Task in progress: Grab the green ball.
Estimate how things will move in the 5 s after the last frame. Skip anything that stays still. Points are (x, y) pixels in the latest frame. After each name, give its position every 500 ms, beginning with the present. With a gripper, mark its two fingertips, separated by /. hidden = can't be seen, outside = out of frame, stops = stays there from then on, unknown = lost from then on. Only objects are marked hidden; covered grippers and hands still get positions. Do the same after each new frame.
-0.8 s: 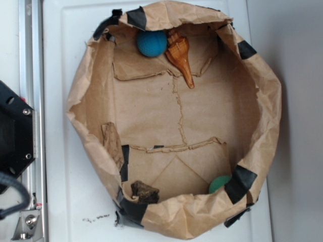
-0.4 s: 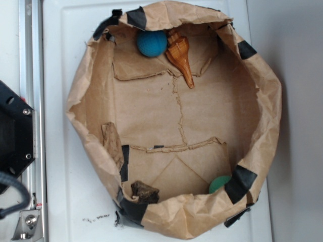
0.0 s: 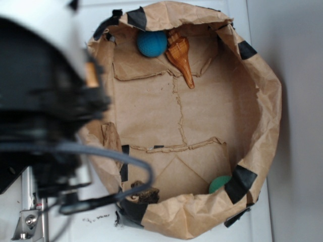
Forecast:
black robot gripper: (71, 161)/(73, 66) (119, 147)/(126, 64) (160, 130)/(174, 60) (176, 144)/(196, 82) (172, 172)/(202, 113) (168, 185)/(202, 133) (174, 177)/(208, 130) (179, 177)/(214, 130) (183, 179)/(218, 132) (191, 190)/(225, 143) (196, 194)/(229, 150)

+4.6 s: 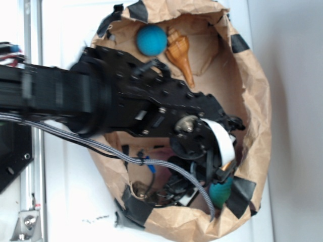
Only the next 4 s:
green ball: (222, 189) (222, 189) (222, 189) (222, 189) (223, 189) (219, 188) (204, 183) (188, 182) hidden
black robot gripper: (193, 193)/(227, 146) (197, 195)/(230, 150) (201, 197)/(232, 154) (205, 198)/(234, 161) (212, 196)/(233, 175) (205, 194)/(228, 174) (190, 185)/(213, 167) (176, 189)/(197, 166) (181, 185)/(199, 161)

